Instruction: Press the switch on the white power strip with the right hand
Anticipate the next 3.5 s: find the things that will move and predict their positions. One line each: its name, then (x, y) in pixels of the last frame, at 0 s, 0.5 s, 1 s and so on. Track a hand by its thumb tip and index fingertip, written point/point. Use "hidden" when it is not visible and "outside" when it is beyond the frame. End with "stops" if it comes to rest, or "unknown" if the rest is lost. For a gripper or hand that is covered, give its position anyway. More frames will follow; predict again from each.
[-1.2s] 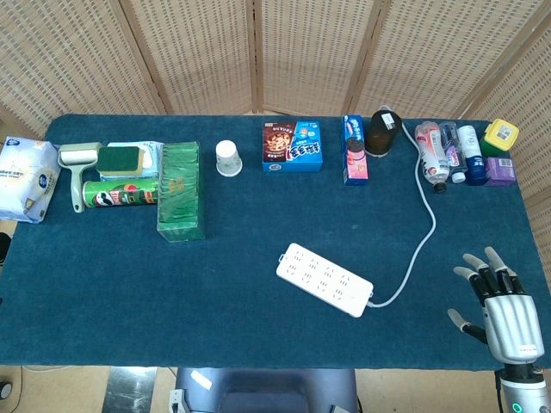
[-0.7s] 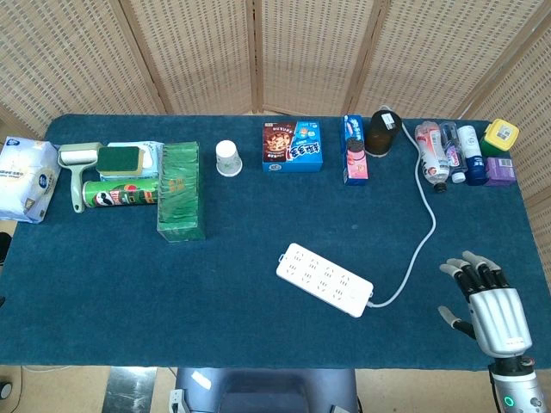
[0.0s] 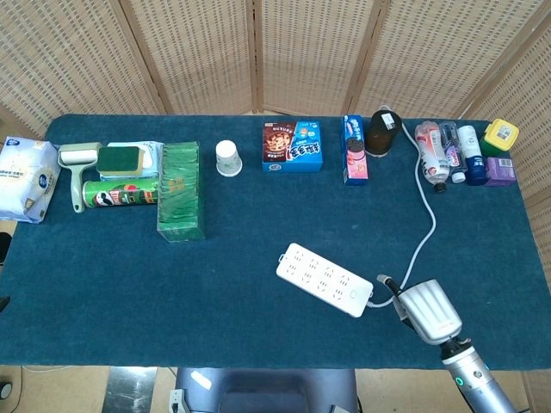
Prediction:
right robot hand: (396, 300)/(380, 278) (379, 308)/(362, 291) (369, 308)/(350, 292) (369, 309)/(350, 293) (371, 310)/(353, 294) (369, 309)/(352, 294) (366, 300)/(350, 283) (377, 283)/(361, 262)

